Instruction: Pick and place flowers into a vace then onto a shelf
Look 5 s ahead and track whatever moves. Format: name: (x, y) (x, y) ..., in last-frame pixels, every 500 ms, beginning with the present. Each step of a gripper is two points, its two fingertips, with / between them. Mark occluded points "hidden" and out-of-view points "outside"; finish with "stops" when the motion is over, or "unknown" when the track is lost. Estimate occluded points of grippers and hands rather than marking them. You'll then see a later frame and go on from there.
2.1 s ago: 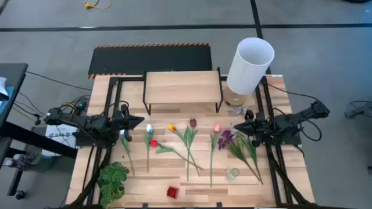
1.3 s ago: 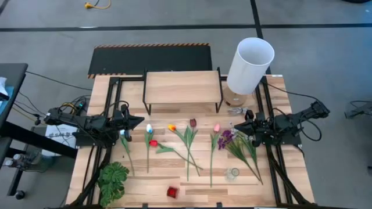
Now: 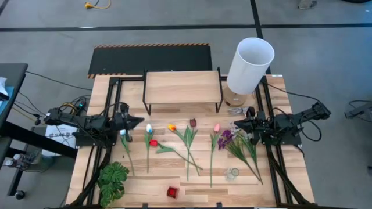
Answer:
clear glass vase: (233, 174) (233, 174) (233, 174) (233, 174) (233, 174) (233, 174) (233, 174) (233, 174) (232, 173) (231, 171) (212, 139)
robot's left gripper: (144, 120)/(144, 120) (139, 116)/(139, 116) (126, 110)/(126, 110) (129, 112)/(129, 112) (131, 115)/(131, 115) (133, 117)/(133, 117) (137, 121)/(137, 121) stops
robot's right gripper: (234, 122)/(234, 122) (247, 105)/(247, 105) (247, 118)/(247, 118) (239, 150)/(239, 150) (240, 168)/(240, 168) (245, 180)/(245, 180) (241, 180)/(243, 178) (232, 178)/(237, 170) (231, 175)/(235, 171) (229, 171)/(231, 168) (206, 149)/(209, 146)

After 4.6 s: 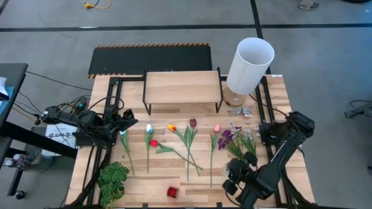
clear glass vase: (231, 171) (208, 132) (194, 108) hidden (200, 80) stops
robot's left gripper: (138, 121)/(138, 121) (138, 121)/(138, 121) (137, 122)/(137, 122) (138, 122)/(138, 122) (138, 122)/(138, 122) (138, 123)/(138, 123) (138, 124)/(138, 124) (135, 130)/(135, 130) (143, 140)/(143, 140) (149, 144)/(149, 144) (153, 146)/(153, 146)
robot's right gripper: (227, 169)/(229, 165) (201, 139)/(204, 135) (191, 90)/(194, 87) (199, 75)/(202, 72) (199, 78)/(201, 76) (198, 79)/(202, 75) (202, 80)/(209, 75) (207, 103)/(214, 96) (221, 136)/(228, 131) (241, 157)/(247, 151) (243, 170)/(248, 165)

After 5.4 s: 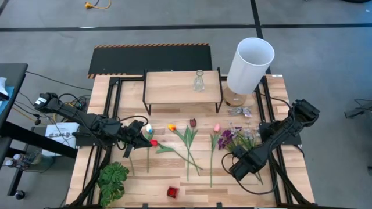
purple flower bunch: (235, 148) (233, 149) (226, 150) (218, 152) (214, 153) (215, 151) (215, 158) (213, 160) (212, 129) (209, 86) (200, 44)
white flower bunch: (248, 144) (248, 145) (240, 148) (232, 151) (225, 154) (217, 158) (212, 163) (211, 168) stops
pink tulip: (214, 146) (214, 146) (212, 146) (209, 145) (208, 145) stops
robot's right gripper: (242, 166)/(247, 162) (243, 166)/(247, 163) (243, 165)/(243, 165) (233, 166)/(233, 166) (222, 171)/(222, 171) (234, 167)/(234, 167) (231, 185)/(231, 185) (223, 190)/(223, 190) (215, 157)/(215, 157) (205, 108)/(205, 108) (197, 67)/(197, 67)

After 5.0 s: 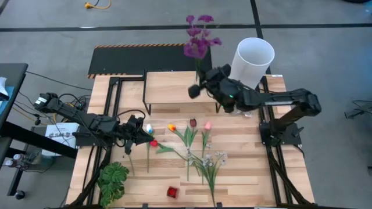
purple flower bunch: (200, 44) (195, 39) (195, 39) (197, 41) (199, 51) (200, 56) stops
robot's right gripper: (197, 67)/(197, 67) (195, 61)/(195, 61) (198, 59)/(198, 59) (199, 62)/(199, 62) (198, 66)/(202, 65) (197, 75)/(203, 73) (198, 105)/(204, 101) (218, 170)/(221, 168) (213, 186)/(217, 185) (211, 186)/(215, 185) (209, 187)/(213, 186)

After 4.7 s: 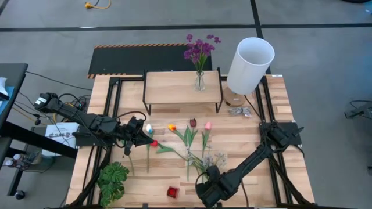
white flower bunch: (209, 169) (209, 169) (206, 166) (194, 169) (161, 155) (156, 101) (170, 73) (178, 72) (186, 68) (193, 60) (200, 51)
robot's right gripper: (210, 187)/(214, 186) (209, 186)/(213, 185) (208, 181)/(209, 181) (214, 184)/(214, 184) (180, 182)/(180, 182) (160, 108)/(160, 108) (178, 90)/(178, 90) (177, 104)/(177, 104) (194, 70)/(194, 70) (202, 58)/(202, 58) (201, 59)/(201, 59)

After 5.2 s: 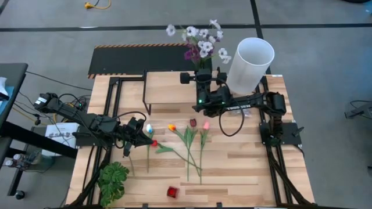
white flower bunch: (202, 48) (203, 53) (203, 58) (202, 62) stops
robot's left gripper: (154, 143)/(154, 143) (154, 143)/(154, 143) (153, 143)/(153, 143) (153, 143)/(153, 143) (153, 143)/(153, 143) (151, 148)/(151, 148) (147, 159)/(147, 159) (160, 179)/(160, 179) (171, 183)/(169, 190) (172, 183)/(170, 191) (172, 186)/(171, 194)
robot's right gripper: (202, 61)/(202, 61) (205, 65)/(206, 65) (202, 66)/(207, 66) (197, 72)/(207, 72) (192, 84)/(203, 82) (188, 108)/(199, 105) (197, 161)/(206, 152) (210, 187)/(216, 175) (219, 200)/(224, 186) (219, 202)/(224, 189) (220, 201)/(224, 190)

